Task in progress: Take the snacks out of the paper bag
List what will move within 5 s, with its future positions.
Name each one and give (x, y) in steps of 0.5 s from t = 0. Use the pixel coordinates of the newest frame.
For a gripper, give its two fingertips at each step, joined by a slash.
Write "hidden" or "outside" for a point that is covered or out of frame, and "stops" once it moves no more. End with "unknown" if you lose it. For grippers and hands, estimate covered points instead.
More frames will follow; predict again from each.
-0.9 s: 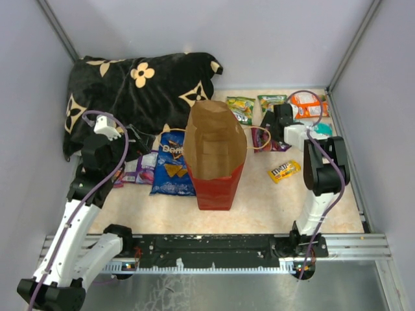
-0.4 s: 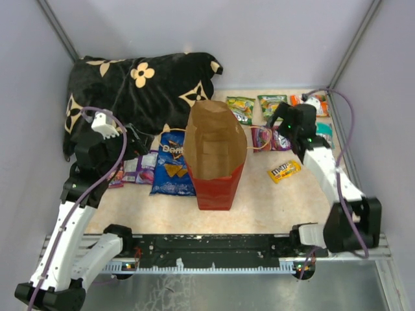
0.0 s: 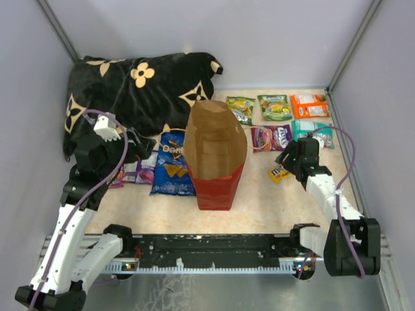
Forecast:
yellow M&M's packet: (284, 171) (285, 171) (288, 172) (291, 172) (291, 172) (286, 170) (281, 168) (274, 167) stops
robot's left gripper: (134, 143)/(154, 140) (133, 145)/(154, 142) (134, 146)/(154, 144) (136, 146)/(156, 145) (138, 145)/(158, 145) (138, 146)/(158, 146) (137, 147)/(157, 147) (135, 146)/(156, 146) (122, 140)/(146, 138) (115, 152)/(139, 149) (120, 153)/(143, 152)
robot's right gripper: (279, 158)/(290, 166) (284, 165)/(285, 166) (293, 169)/(293, 169) (293, 148)/(305, 156) (286, 166)/(308, 174) (285, 171)/(302, 176) (279, 167)/(295, 171) (267, 161)/(288, 167) (269, 143)/(291, 149) (275, 157)/(296, 162) (276, 159)/(297, 165)

